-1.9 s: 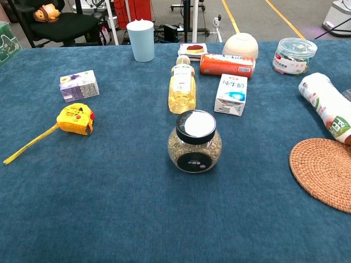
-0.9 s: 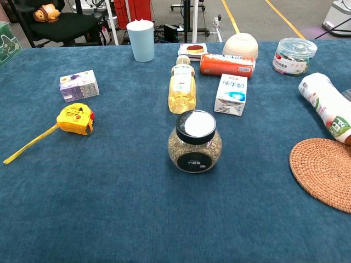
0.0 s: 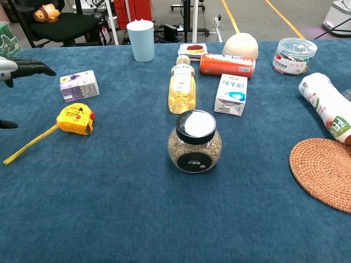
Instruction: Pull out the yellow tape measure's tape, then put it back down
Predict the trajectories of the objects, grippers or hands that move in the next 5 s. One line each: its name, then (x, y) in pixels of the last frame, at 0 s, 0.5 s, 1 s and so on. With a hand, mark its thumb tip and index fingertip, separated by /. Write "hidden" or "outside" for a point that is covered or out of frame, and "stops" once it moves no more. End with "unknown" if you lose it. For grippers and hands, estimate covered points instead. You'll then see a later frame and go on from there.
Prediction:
yellow tape measure: (76, 119) (76, 119) (76, 119) (79, 119) (88, 108) (111, 81) (143, 60) (165, 43) (174, 36) (182, 39) (192, 42)
left robot hand: (17, 126)/(55, 75) (51, 127)/(84, 89) (64, 133)/(90, 102) (74, 131)/(93, 110) (83, 121)/(103, 99) (103, 94)/(131, 72) (134, 74)/(163, 52) (157, 58)/(185, 34) (166, 50)/(191, 25) (175, 52)/(197, 27) (186, 55)/(206, 29)
right robot hand: outside outside outside outside outside outside outside (283, 55)/(290, 6) (230, 62)/(244, 8) (207, 61)/(226, 13) (201, 59)/(222, 10)

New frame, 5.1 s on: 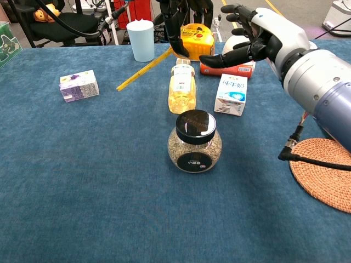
yellow tape measure: (194, 42) (197, 44) (195, 46) (190, 46) (182, 45) (177, 45) (176, 43) (178, 42) (171, 42) (160, 42) (141, 43)
left robot hand: (188, 56)/(208, 30) (192, 58)/(210, 32) (190, 59)/(206, 33) (185, 59)/(201, 33) (177, 58)/(192, 32) (172, 57)/(188, 32) (171, 56)/(186, 30) (173, 55)/(188, 29) (167, 55)/(183, 29) (156, 55)/(172, 29) (137, 56)/(152, 30)
right robot hand: (200, 58)/(222, 9) (197, 55)/(219, 10) (201, 57)/(222, 16) (204, 54)/(224, 14) (211, 49)/(229, 12) (215, 49)/(229, 19) (217, 48)/(222, 42) (222, 44)/(227, 39) (232, 43)/(237, 37) (244, 40)/(249, 34) (259, 36)/(264, 30)

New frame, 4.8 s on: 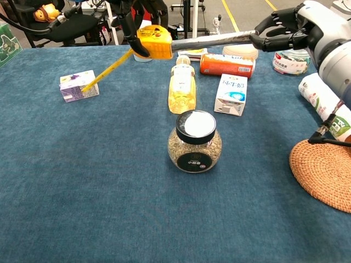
yellow tape measure: (153, 42) (123, 43) (85, 48) (54, 52) (49, 53) (73, 51) (108, 48) (126, 48) (115, 50) (81, 70) (62, 94)
left robot hand: (149, 55)/(165, 30) (119, 56)/(134, 31) (82, 62)/(97, 37) (52, 65)/(67, 41) (46, 66)/(61, 42) (70, 64)/(86, 40) (105, 61)/(120, 36) (123, 61)/(137, 36) (112, 64)/(126, 38) (78, 83)/(92, 59) (58, 107)/(73, 84)
right robot hand: (251, 37)/(256, 31) (270, 35)/(275, 28) (288, 34)/(292, 28) (300, 34)/(304, 28) (301, 35)/(305, 29) (287, 35)/(291, 28) (258, 36)/(262, 29) (234, 46)/(242, 24) (236, 60)/(253, 8) (249, 62)/(264, 7) (256, 66)/(270, 10)

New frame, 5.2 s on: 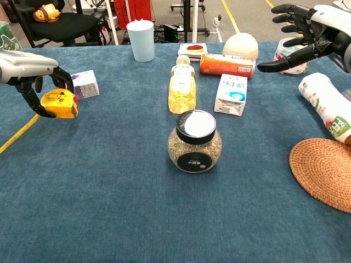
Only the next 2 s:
yellow tape measure: (59, 104) (58, 115) (61, 123) stops
left robot hand: (55, 116)/(71, 94) (49, 115)/(67, 89) (43, 99)/(61, 66) outside outside
right robot hand: (258, 67)/(271, 10) (269, 66)/(282, 9) (292, 69)/(297, 17) (325, 75)/(319, 47) outside

